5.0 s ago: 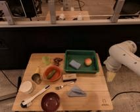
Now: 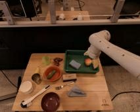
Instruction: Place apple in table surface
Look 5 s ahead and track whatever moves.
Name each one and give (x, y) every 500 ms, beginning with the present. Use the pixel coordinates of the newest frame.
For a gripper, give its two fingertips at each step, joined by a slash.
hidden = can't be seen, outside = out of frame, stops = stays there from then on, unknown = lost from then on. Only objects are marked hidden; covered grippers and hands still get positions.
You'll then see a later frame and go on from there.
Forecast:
robot's right gripper: (93, 67)/(84, 56) (93, 67)/(83, 56) (92, 66)/(83, 56) (93, 66)/(82, 56) (92, 65)/(82, 56) (89, 65)/(81, 55) (88, 66)/(81, 56) (89, 66)/(81, 56) (91, 65)/(82, 57) (91, 65)/(81, 57) (90, 65)/(82, 59)

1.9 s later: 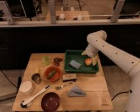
robot's right gripper: (92, 65)/(82, 56) (89, 65)/(81, 55) (88, 66)/(81, 56) (89, 66)/(81, 56) (91, 65)/(82, 57) (91, 65)/(82, 57) (90, 64)/(81, 58) (90, 64)/(82, 60) (88, 61)/(86, 60) (88, 61)/(87, 61) (89, 60)/(88, 59)

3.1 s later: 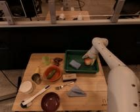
red-yellow apple: (88, 62) (89, 62) (89, 62) (89, 62) (90, 63) (90, 63) (90, 63) (91, 63) (91, 63) stops
robot's right gripper: (90, 65)/(82, 59) (89, 64)/(83, 60) (88, 61)/(87, 60) (88, 61)/(87, 60) (89, 60)/(88, 59) (90, 60)/(89, 60) (90, 60)/(89, 60) (90, 61)/(89, 60) (90, 62)/(89, 61) (91, 63)/(90, 62) (91, 65)/(90, 64)

